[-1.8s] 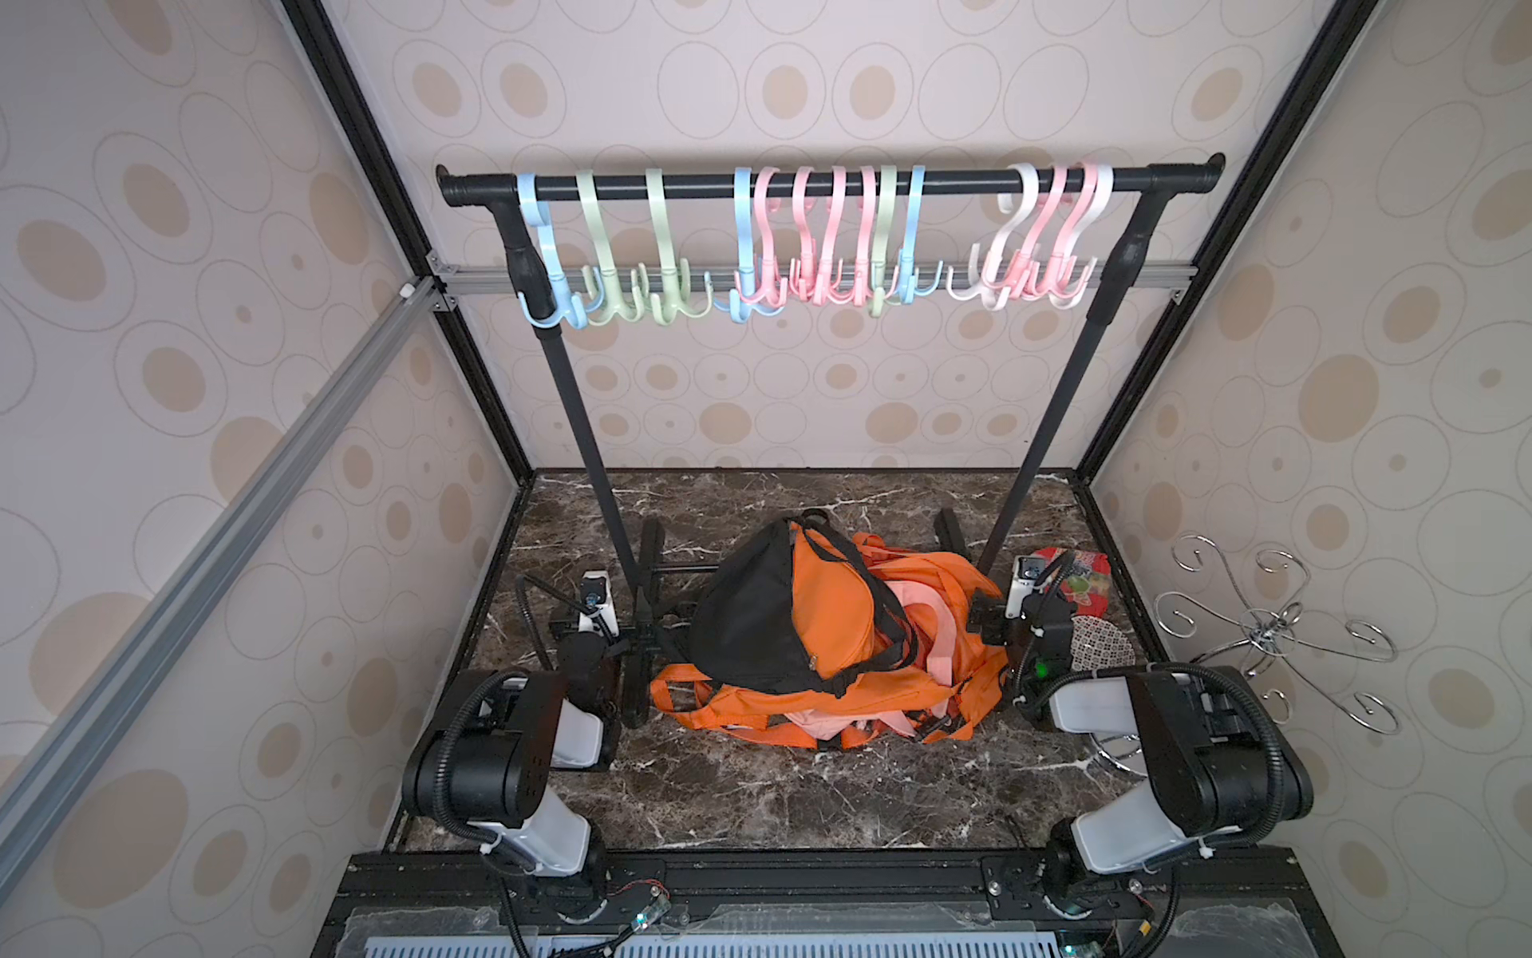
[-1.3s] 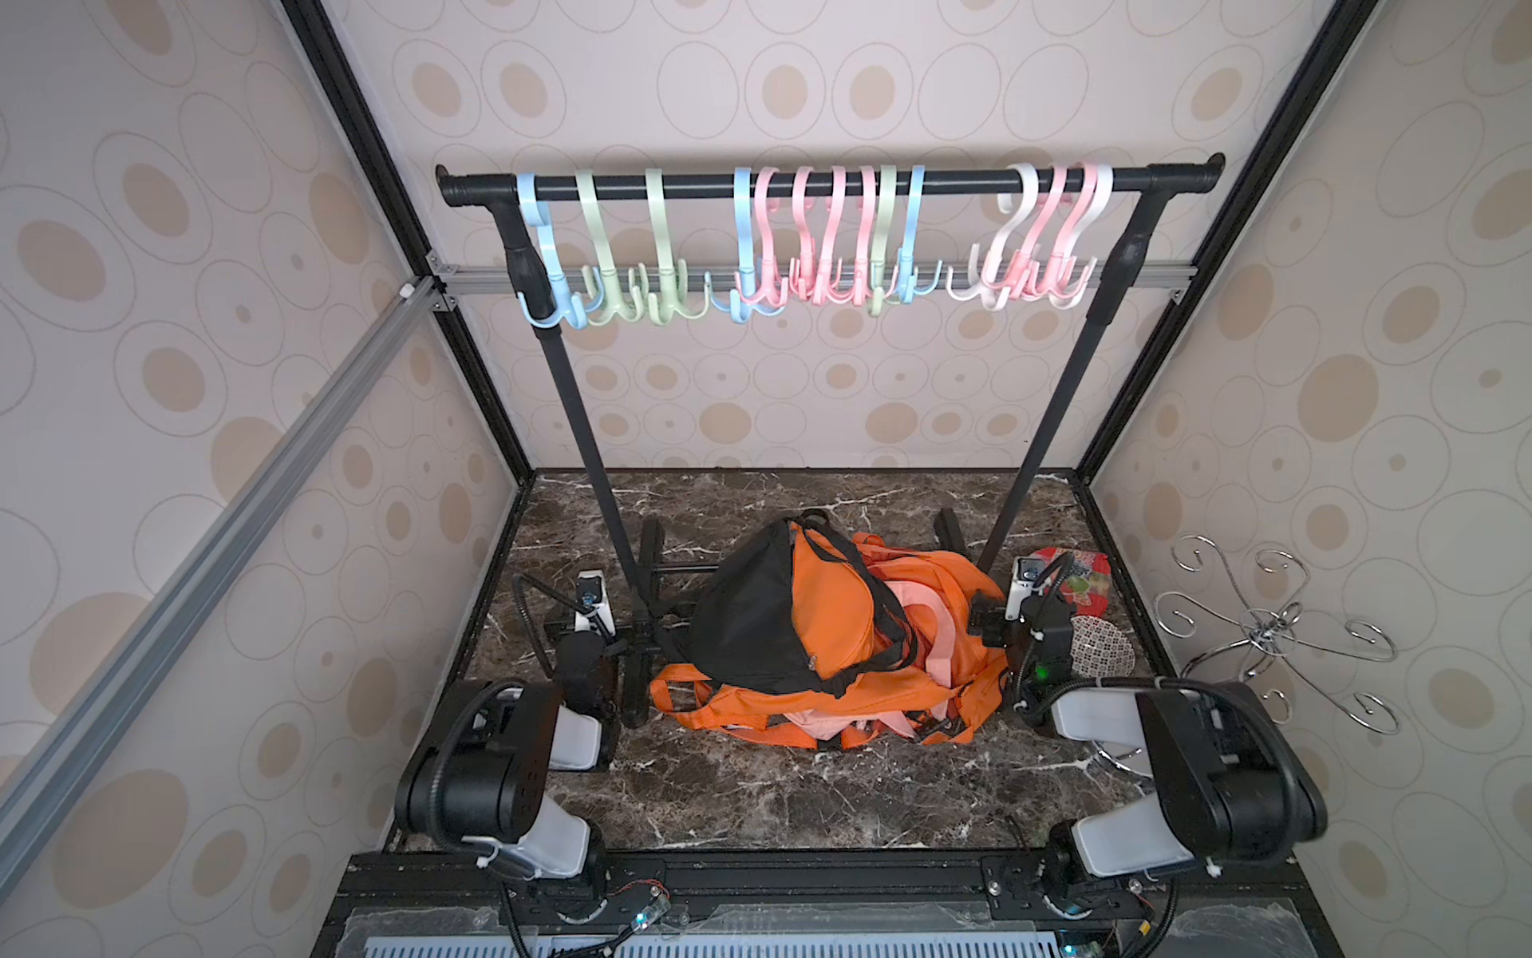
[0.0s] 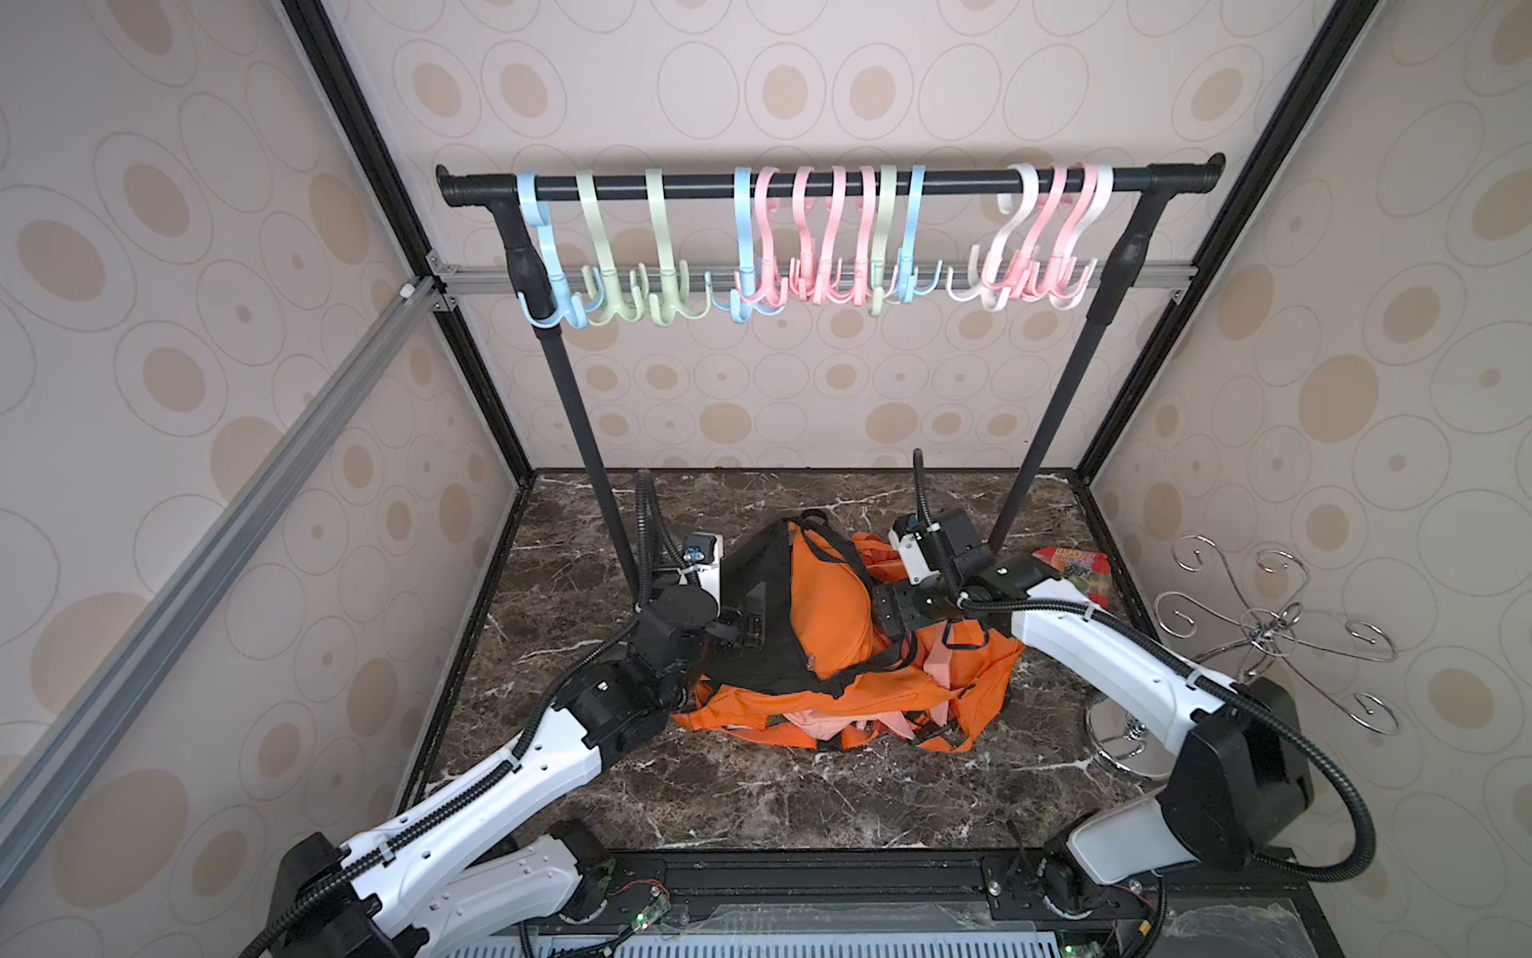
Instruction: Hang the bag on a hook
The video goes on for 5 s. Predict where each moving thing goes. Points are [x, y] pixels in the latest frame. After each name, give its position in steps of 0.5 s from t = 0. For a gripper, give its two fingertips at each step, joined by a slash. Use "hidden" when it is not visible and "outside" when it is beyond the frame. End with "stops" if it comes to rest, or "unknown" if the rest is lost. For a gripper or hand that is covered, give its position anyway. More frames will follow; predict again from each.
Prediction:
black crescent bag: [757, 616] [754, 617] [751, 619] [750, 619] [754, 611] [786, 602] [790, 608] [812, 606] [827, 569] [811, 604] [792, 569]
robot's left gripper: [696, 583]/[760, 585] [699, 592]/[758, 594] [699, 590]/[755, 591] [701, 573]/[754, 573] [716, 497]/[784, 525] [781, 446]/[845, 493] [817, 440]/[866, 482] [862, 434]/[863, 434] [852, 391]/[852, 391] [795, 409]/[795, 409] [751, 413]/[752, 413]
robot's right gripper: [875, 608]/[922, 594] [850, 595]/[892, 573] [843, 597]/[869, 580] [844, 568]/[845, 568] [846, 472]/[846, 472] [850, 485]/[851, 485] [872, 488]/[872, 488] [862, 516]/[890, 480] [821, 570]/[852, 541] [884, 501]/[884, 500] [855, 380]/[855, 380]

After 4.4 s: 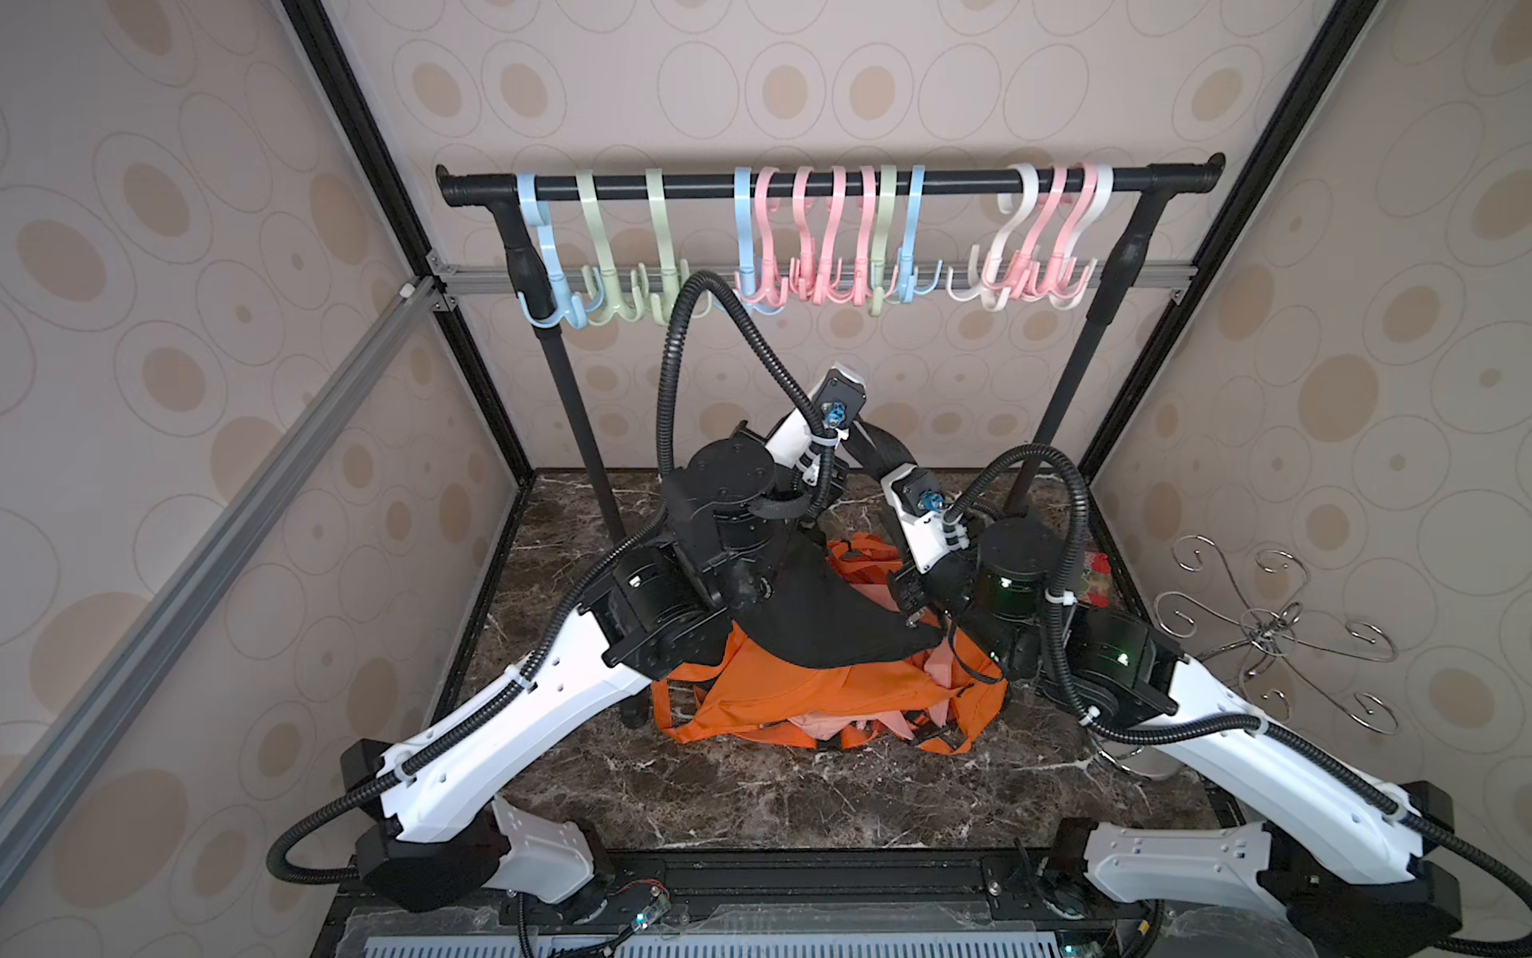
black crescent bag: [814, 608] [795, 574] [780, 539] [778, 502] [775, 468] [766, 487] [730, 520] [706, 515] [687, 525] [701, 514] [702, 509]
blue plastic hook: [747, 247] [747, 247] [747, 246] [745, 245] [743, 244] [729, 244] [713, 247] [678, 247] stops
pink plastic hook: [766, 239] [766, 239] [766, 239] [767, 238] [768, 237] [753, 239] [737, 239] [706, 239] stops
robot's left gripper: [808, 408]/[808, 408] [751, 413]/[751, 413] [712, 374]/[712, 374] [700, 297]/[700, 297] [715, 318]/[715, 318] [691, 343]/[691, 343] [672, 360]/[672, 360] [651, 399]/[651, 399] [616, 422]/[663, 426] [590, 483]/[663, 487] [688, 626]/[746, 631]
robot's right gripper: [881, 512]/[881, 512] [870, 389]/[870, 389] [785, 339]/[785, 339] [789, 312]/[790, 312] [789, 318]/[789, 318] [769, 362]/[769, 362] [752, 431]/[759, 425] [757, 447]/[783, 423] [779, 446]/[809, 420] [843, 576]/[896, 542] [856, 647]/[901, 621]

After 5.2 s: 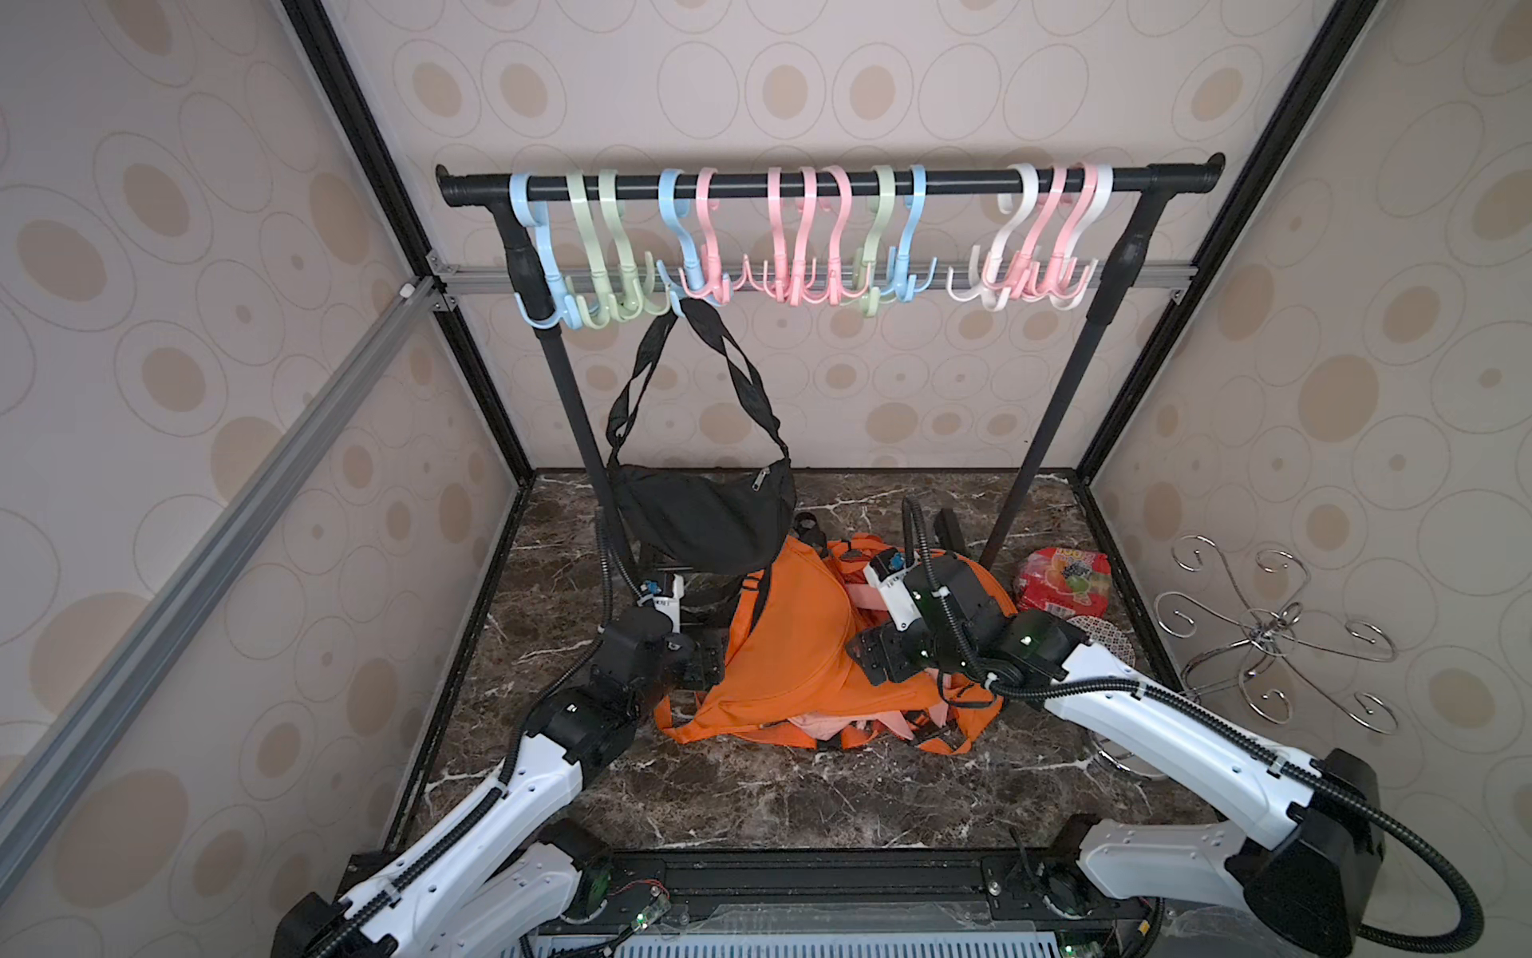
black crescent bag: [701, 508] [699, 508] [713, 513] [710, 513] [707, 514] [706, 512] [709, 504] [711, 500] [708, 524] [704, 566] [712, 575]
orange crescent bag: [795, 651] [795, 651] [795, 651] [795, 651] [795, 651] [795, 651] [795, 649] [795, 648] [798, 660] [801, 688] [810, 682]
robot's left gripper: [675, 638]/[724, 633] [672, 663]/[721, 653] [696, 648]/[737, 646] [714, 653]/[715, 653] [703, 609]/[703, 609] [702, 630]/[737, 632] [719, 634]/[732, 634] [732, 579]/[732, 579] [787, 517]/[787, 517] [821, 529]/[821, 529] [832, 536]/[832, 536]
robot's right gripper: [848, 646]/[891, 624] [834, 628]/[877, 605] [832, 622]/[875, 600] [841, 624]/[884, 601] [847, 617]/[891, 593] [847, 615]/[890, 590] [848, 613]/[892, 589] [852, 613]/[896, 587] [849, 613]/[893, 565] [844, 549]/[897, 492] [820, 510]/[840, 485]

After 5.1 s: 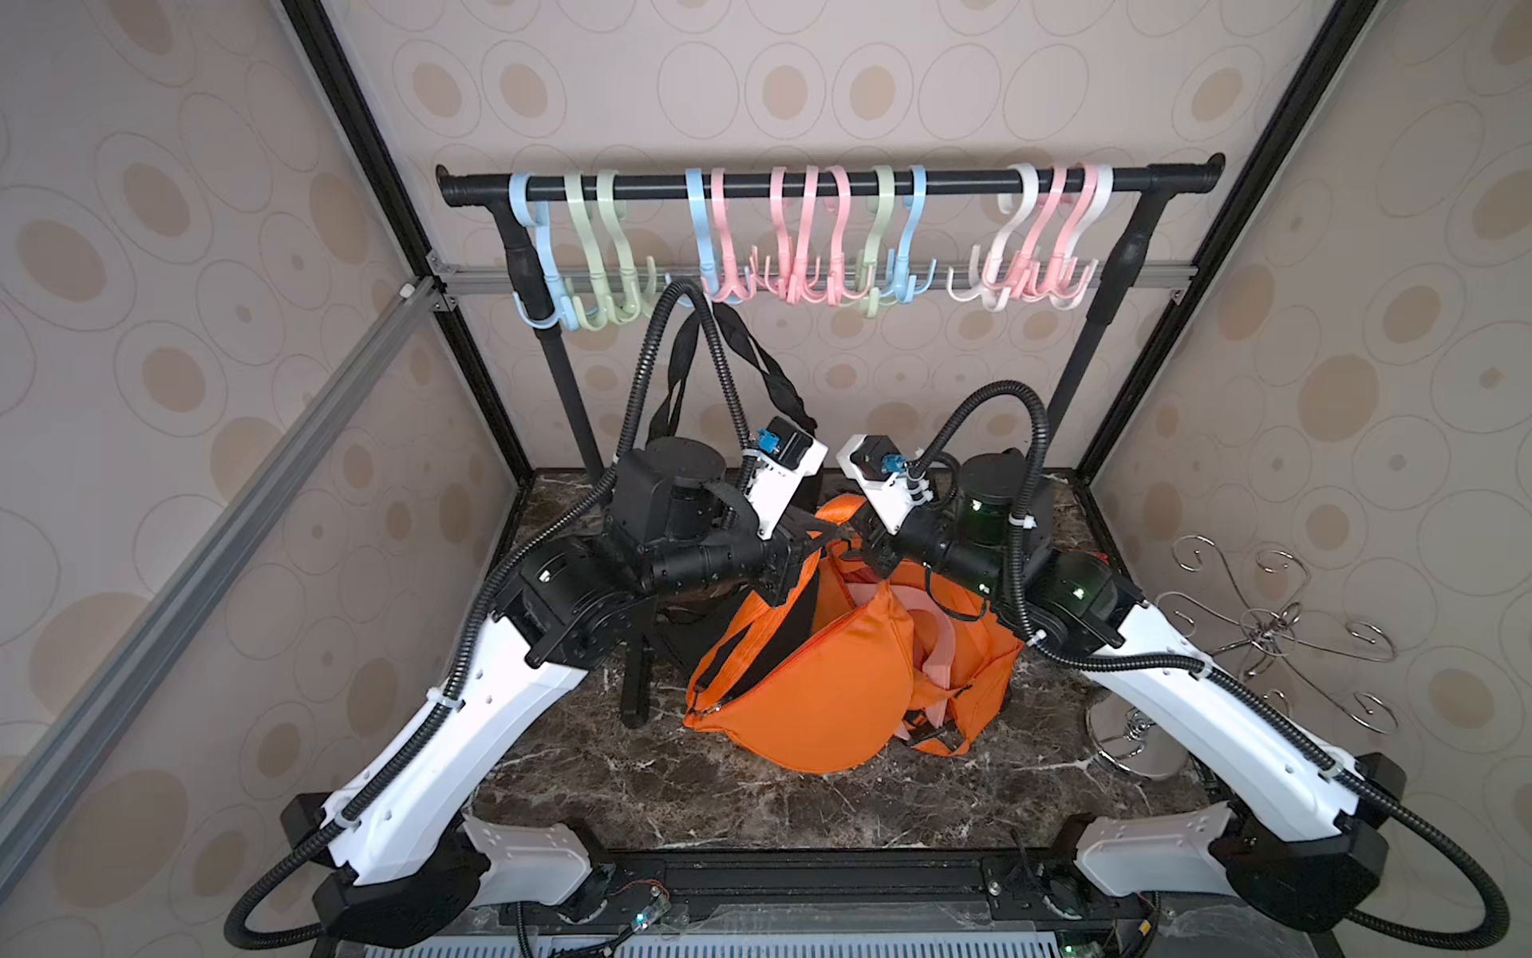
black crescent bag: [713, 575] [713, 529] stops
orange crescent bag: [812, 680] [843, 608] [841, 624] [839, 639] [839, 655] [837, 668] [841, 669] [853, 663] [863, 653] [872, 640] [876, 599]
robot's left gripper: [830, 536]/[830, 536] [785, 578]/[851, 630] [776, 556]/[792, 561] [729, 539]/[743, 542] [744, 525]/[744, 526] [834, 491]/[834, 492] [842, 497]/[842, 497] [853, 467]/[853, 467] [882, 456]/[882, 456] [882, 455]/[882, 455] [862, 427]/[862, 427]
robot's right gripper: [826, 493]/[833, 485] [822, 436]/[823, 435] [829, 446]/[830, 445] [900, 450]/[901, 449] [930, 476]/[931, 475] [877, 557]/[921, 518] [891, 530]/[891, 530] [896, 514]/[931, 482] [881, 535]/[915, 505] [923, 479]/[923, 479] [941, 400]/[941, 399]

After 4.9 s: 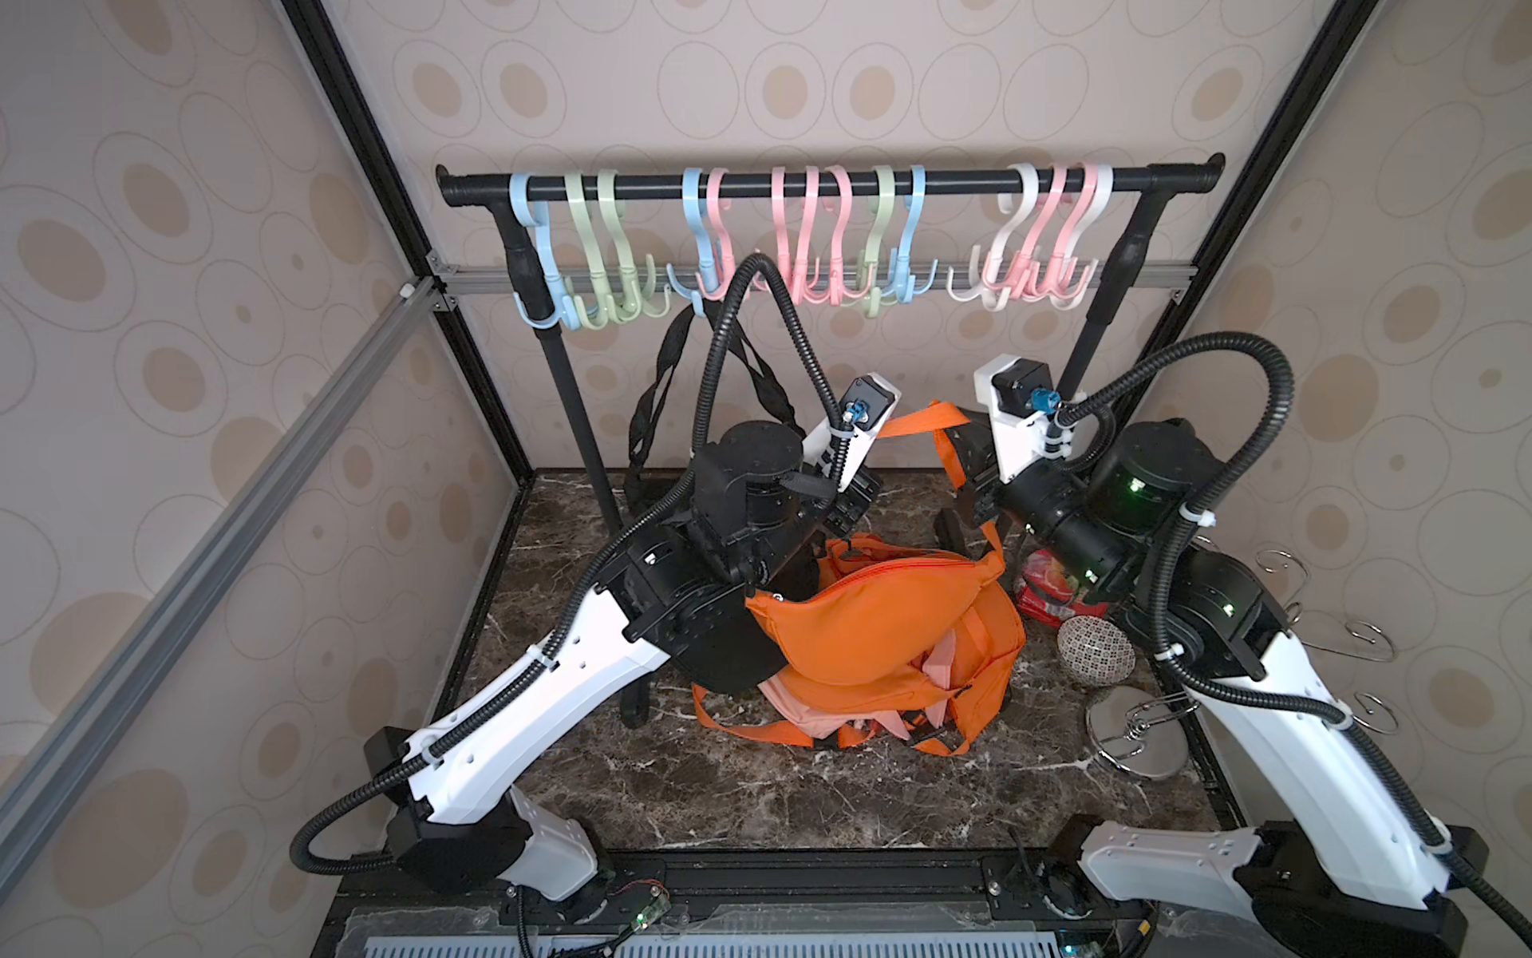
orange crescent bag: [874, 611] [888, 527] [910, 496] [897, 491] [884, 487] [874, 485] [864, 495] [864, 507] [871, 513] [868, 521] [858, 545]
robot's left gripper: [859, 432]/[859, 432] [892, 331]/[892, 331] [886, 309]/[887, 309] [856, 300]/[856, 300] [856, 289]/[856, 289] [848, 280]/[848, 280] [848, 285]/[848, 285] [843, 317]/[843, 317] [850, 318]/[850, 318] [845, 309]/[845, 309] [827, 360]/[827, 360]
robot's right gripper: [943, 411]/[943, 410] [958, 318]/[958, 318] [938, 240]/[939, 240] [903, 256]/[903, 256] [912, 244]/[912, 244] [912, 247]/[912, 247] [910, 256]/[910, 256] [907, 295]/[907, 295] [916, 279]/[916, 279] [914, 277]/[915, 277] [899, 326]/[900, 326]

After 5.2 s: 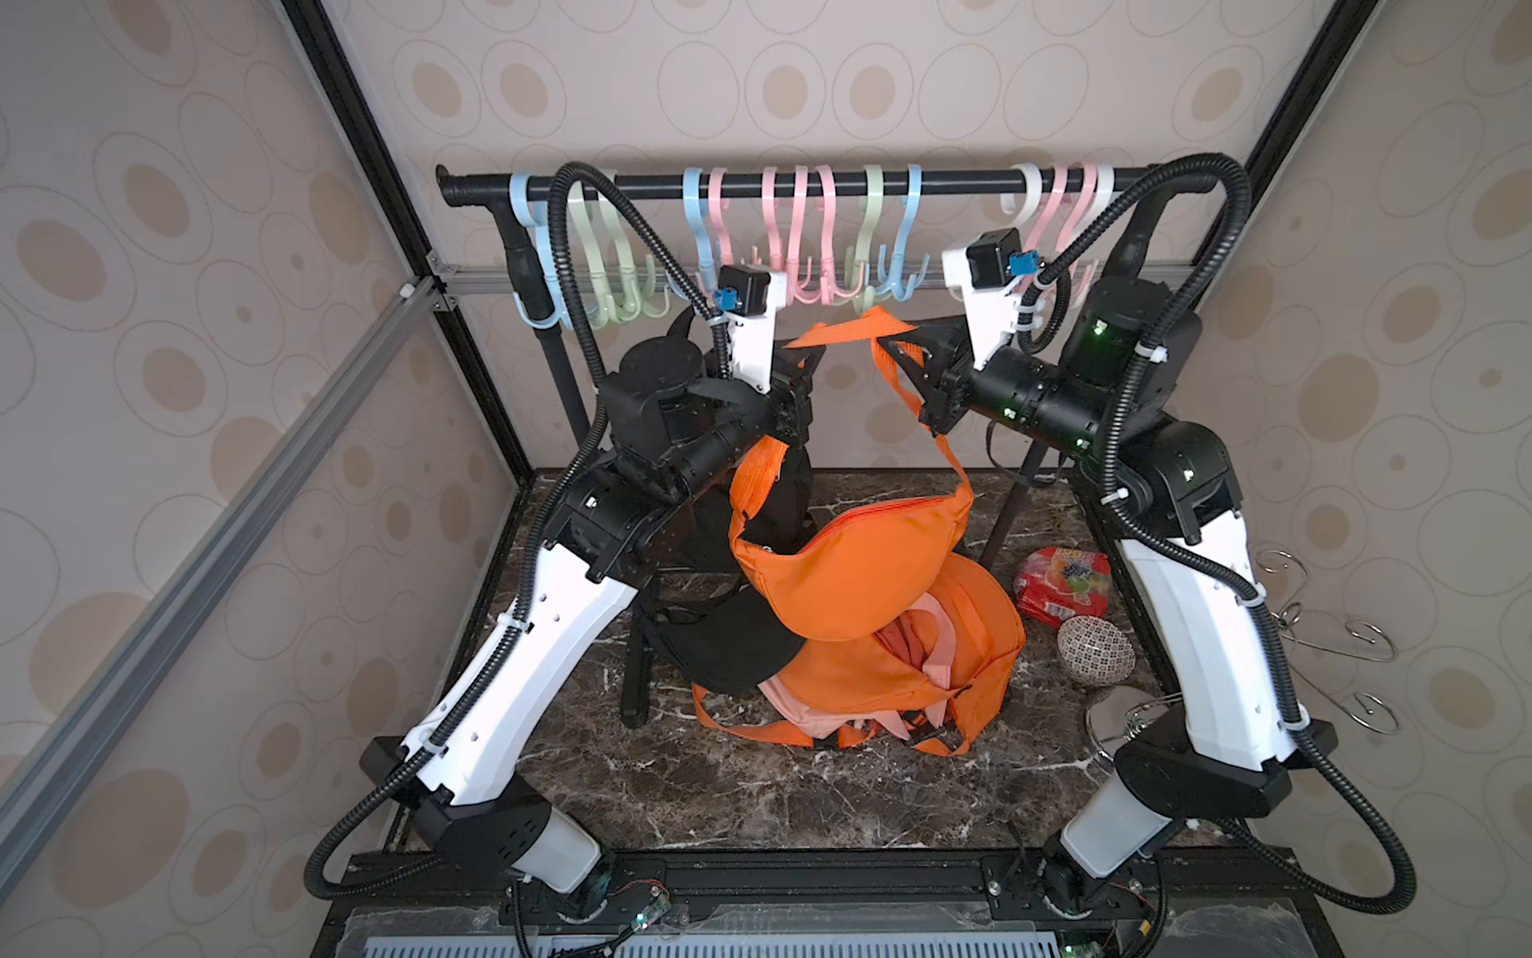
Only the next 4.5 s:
orange crescent bag: [855, 558] [824, 536] [811, 521] [808, 524] [806, 526] [805, 529] [802, 544] [800, 563] [804, 519] [808, 530]
blue plastic hook: [704, 247] [702, 247] [701, 247] [695, 246] [685, 244] [675, 242] stops
robot's left gripper: [807, 344]/[807, 344] [785, 274]/[785, 274] [774, 284]/[774, 284] [777, 300]/[777, 300] [786, 288]/[786, 288] [781, 299]/[781, 299] [764, 309]/[764, 309] [768, 284]/[768, 284] [780, 293]/[780, 293] [781, 300]/[781, 300]
robot's right gripper: [885, 328]/[886, 328] [866, 285]/[866, 285] [849, 290]/[849, 290] [843, 315]/[843, 315] [850, 303]/[851, 303] [829, 319]/[829, 319] [816, 333]/[816, 333] [830, 304]/[830, 304] stops

